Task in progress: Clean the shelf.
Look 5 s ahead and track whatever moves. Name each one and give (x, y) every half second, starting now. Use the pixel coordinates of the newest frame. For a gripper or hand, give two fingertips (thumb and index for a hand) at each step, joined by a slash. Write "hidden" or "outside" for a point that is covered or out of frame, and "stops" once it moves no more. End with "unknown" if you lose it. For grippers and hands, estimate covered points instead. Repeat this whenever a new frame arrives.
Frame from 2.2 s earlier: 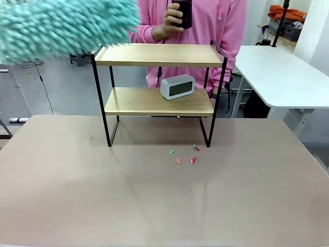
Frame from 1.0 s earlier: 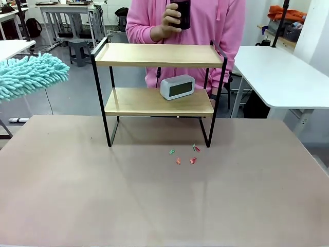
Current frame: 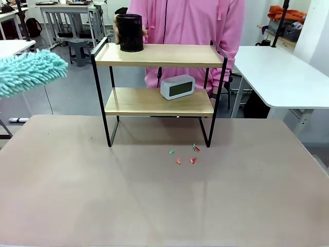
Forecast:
turquoise microfiber duster: (26, 74) (3, 4) (69, 44) (85, 79) (131, 152) (141, 148) (148, 134) (150, 131) (148, 135) (148, 136) (149, 142)
hand on the left: (144, 27)/(116, 18) (148, 26)/(119, 6) (168, 70)/(161, 78) outside (148, 93)/(144, 101) outside outside outside outside outside outside
hand on the right: (210, 105)/(211, 112) (210, 105)/(211, 112) (210, 107)/(212, 114) (211, 108)/(213, 115) (214, 113)/(216, 121) (220, 114)/(222, 123) outside outside outside outside outside
robot's left gripper: outside outside outside outside outside (13, 137)/(20, 139) (23, 126)/(30, 129) (24, 126)/(31, 128) (29, 127)/(35, 129) (29, 127)/(35, 130) (9, 111)/(49, 130)
robot's right gripper: outside outside outside outside (259, 106)/(278, 77) (216, 132)/(225, 100) (205, 157)/(215, 128) (206, 156)/(213, 138) (209, 162)/(215, 150) (210, 162)/(212, 158) (211, 165)/(213, 161)

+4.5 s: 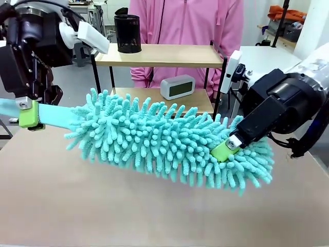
turquoise microfiber duster: (148, 136) (149, 142) (172, 137) (246, 104) (309, 37) (315, 81) (310, 105) (309, 106) (309, 103) (308, 101) (295, 64)
hand on the right: outside outside outside outside (215, 114)/(217, 122) (215, 112)/(217, 119) (243, 110)/(248, 116) (281, 99)/(279, 104) (295, 92)/(286, 96) (294, 90)/(285, 94) (269, 74)/(263, 80)
robot's left gripper: (29, 127)/(35, 130) (9, 111)/(49, 130) (6, 85)/(35, 104) (12, 56)/(27, 82) (21, 56)/(31, 81) stops
robot's right gripper: (210, 162)/(212, 158) (211, 165)/(213, 161) (223, 157)/(225, 153) (321, 135)/(327, 129) outside outside outside outside outside outside outside

